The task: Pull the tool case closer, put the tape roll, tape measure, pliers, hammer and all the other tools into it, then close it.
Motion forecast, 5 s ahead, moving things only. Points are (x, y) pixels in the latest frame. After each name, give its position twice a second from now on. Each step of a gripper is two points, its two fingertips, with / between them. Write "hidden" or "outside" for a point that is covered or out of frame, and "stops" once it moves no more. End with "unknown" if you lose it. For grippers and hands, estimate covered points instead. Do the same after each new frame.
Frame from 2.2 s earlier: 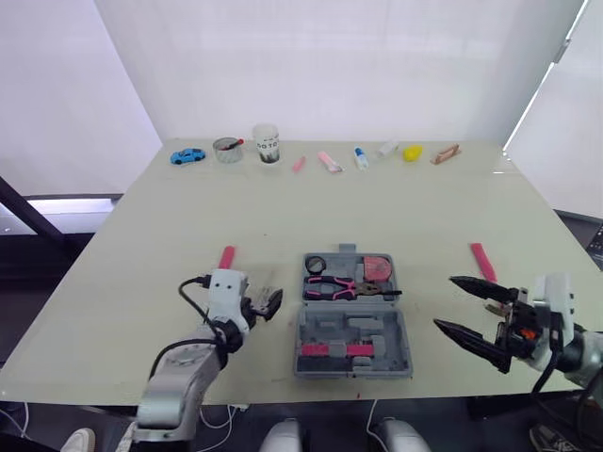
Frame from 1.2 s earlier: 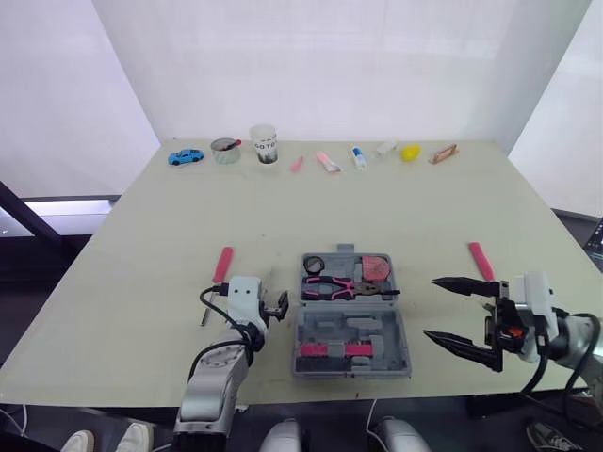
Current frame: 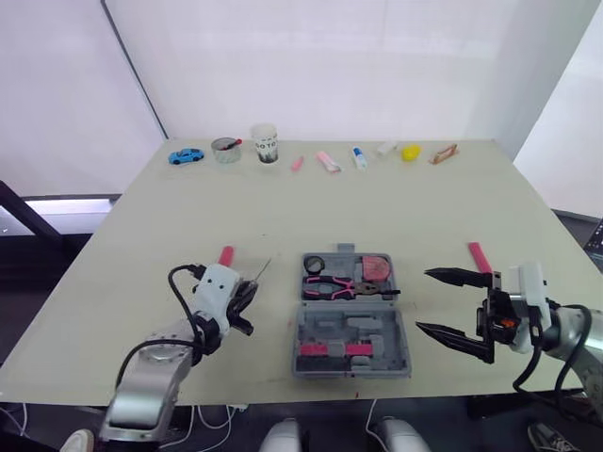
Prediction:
clear voltage tester screwdriver: (251, 283) (293, 290) (336, 296) (342, 306) (340, 313) (342, 313) stops
left gripper: (253, 281)/(257, 283) (293, 287)/(296, 292) (333, 293)/(335, 301) (338, 302)/(340, 310) (339, 309)/(340, 317) (344, 308)/(346, 321) (349, 300)/(350, 329) (350, 288)/(351, 310) (350, 292)/(351, 298) (351, 300)/(352, 306) (352, 308)/(353, 313)
right gripper: (415, 323)/(423, 272) (419, 321)/(432, 273) (423, 320)/(440, 274) (425, 321)/(444, 276) (428, 325)/(445, 279) (431, 330)/(446, 285) (429, 330)/(446, 285) (428, 329)/(445, 285) (426, 327)/(443, 282) stops

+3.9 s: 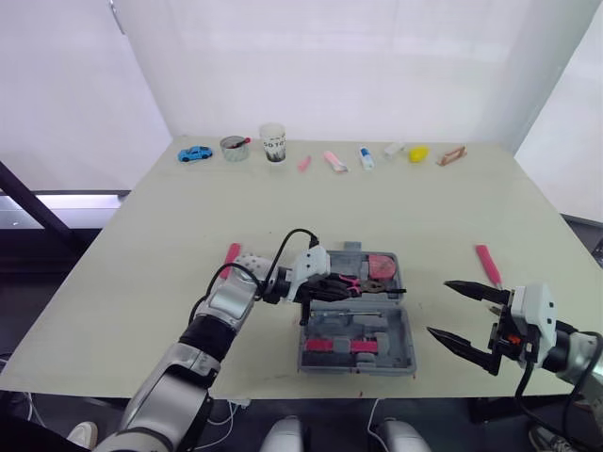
left gripper: (350, 290)/(351, 297) (351, 298)/(352, 304) (352, 307)/(353, 312) (350, 310)/(350, 316) (345, 304)/(346, 309) (299, 278)/(306, 285) (207, 299)/(233, 306) (174, 324)/(208, 333) (188, 326)/(221, 340) (255, 271)/(277, 301) (315, 250)/(322, 294)
right gripper: (426, 328)/(443, 282) (426, 326)/(443, 281) (426, 324)/(443, 279) (427, 324)/(444, 280) (426, 314)/(446, 273) (442, 306)/(468, 277) (489, 328)/(524, 314) (518, 342)/(560, 337) (528, 341)/(572, 340) (508, 305)/(550, 302) (493, 282)/(525, 282)

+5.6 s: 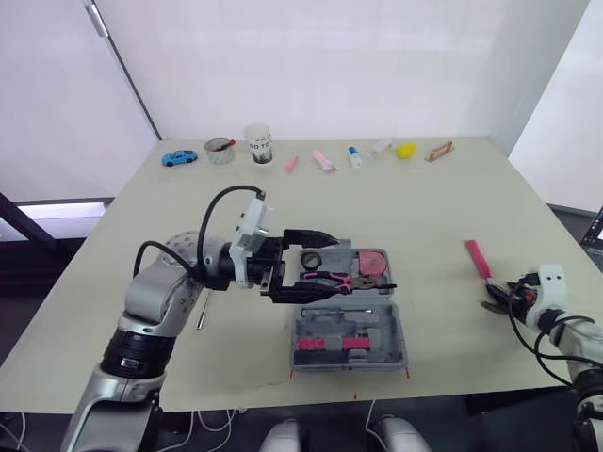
pink-handled hammer: (490, 278) (489, 279) (480, 281) (436, 291) (366, 319) (349, 323) stops
left gripper: (339, 241)/(340, 292) (336, 231)/(337, 282) (330, 234)/(331, 284) (306, 248)/(305, 298) (267, 267)/(260, 315) (258, 276)/(249, 325) (264, 274)/(256, 324) (270, 273)/(261, 322) (274, 274)/(265, 323) (264, 257)/(267, 297) (197, 261)/(223, 279)
right gripper: (486, 286)/(509, 282) (487, 286)/(497, 283) (481, 289)/(489, 284) (441, 296)/(446, 289) (377, 322)/(380, 313) (358, 325)/(360, 315) (354, 328)/(357, 312) (344, 325)/(347, 307) (334, 313)/(336, 307) (376, 286)/(378, 280) (463, 297)/(489, 289)

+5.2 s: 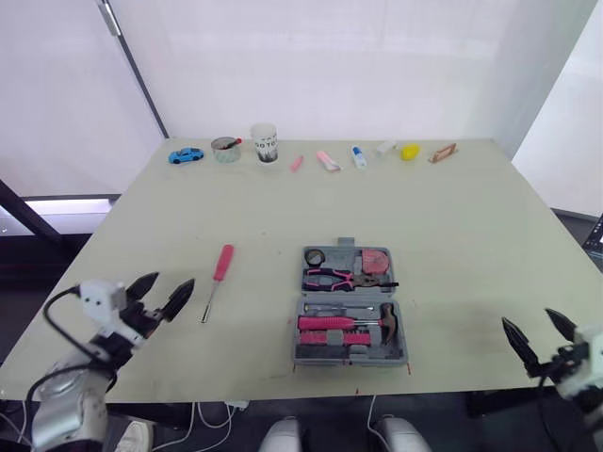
pink-handled screwdriver: (218, 283) (218, 283) (218, 283) (218, 283) (218, 283) (219, 286) (236, 326) (243, 342) stops
left gripper: (158, 272)/(194, 279) (167, 271)/(204, 276) (175, 271)/(213, 273) (185, 271)/(223, 272) (198, 274)/(234, 274) (213, 278)/(229, 278) (233, 317)/(244, 317) (235, 331)/(256, 330) (236, 298)/(269, 306) (269, 254)/(293, 287) (237, 306)/(275, 307)
right gripper: (502, 317)/(546, 308) (482, 318)/(518, 299) (462, 318)/(490, 290) (441, 318)/(462, 280) (419, 316)/(433, 268) (409, 314)/(420, 264) (403, 317)/(413, 267) (403, 323)/(411, 272) (401, 331)/(408, 278) (397, 331)/(403, 278) (399, 325)/(407, 273)

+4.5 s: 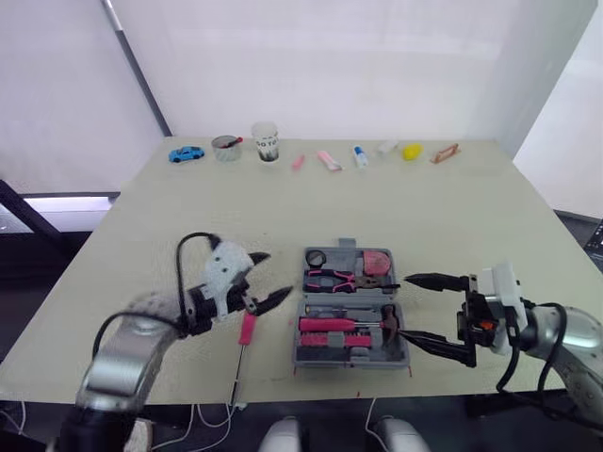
pink-handled screwdriver: (243, 347) (245, 345) (246, 345) (246, 345) (248, 345) (236, 343) (250, 328) (260, 316) (248, 314) (236, 313) (230, 311)
left gripper: (269, 254)/(293, 287) (237, 306)/(275, 307) (222, 338)/(263, 327) (232, 341)/(264, 342) (244, 338)/(255, 339) (233, 334)/(244, 336) (244, 327)/(254, 322) (251, 320)/(261, 310) (241, 313)/(252, 308) (230, 306)/(242, 305) (225, 304)/(238, 305)
right gripper: (397, 331)/(403, 278) (399, 325)/(407, 273) (400, 319)/(409, 269) (398, 316)/(408, 266) (397, 315)/(407, 265) (392, 313)/(402, 263) (391, 313)/(402, 263) (391, 313)/(401, 264) (393, 315)/(402, 266) stops

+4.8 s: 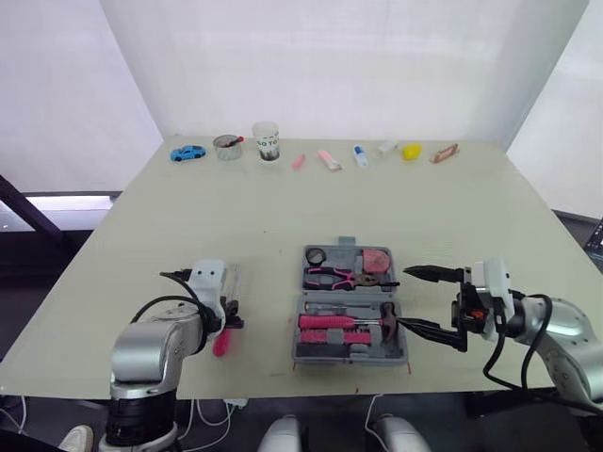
pink-handled screwdriver: (229, 312) (232, 311) (235, 310) (237, 310) (236, 312) (281, 280) (348, 295) (357, 330) (353, 348) stops
left gripper: (223, 302)/(236, 303) (226, 306)/(240, 307) (229, 310)/(243, 311) (231, 312)/(245, 314) (228, 312)/(241, 315) (277, 276)/(284, 286) (342, 287)/(341, 303) (352, 322)/(353, 338) (347, 341)/(349, 355) (346, 343)/(347, 358) (353, 331)/(354, 353)
right gripper: (396, 319)/(402, 270) (396, 319)/(403, 270) (396, 319)/(404, 270) (397, 319)/(404, 269) (397, 318)/(404, 269) (398, 312)/(409, 264) (416, 314)/(431, 270) (437, 340)/(445, 292) (446, 345)/(452, 295) (446, 343)/(452, 293) (442, 341)/(449, 292)

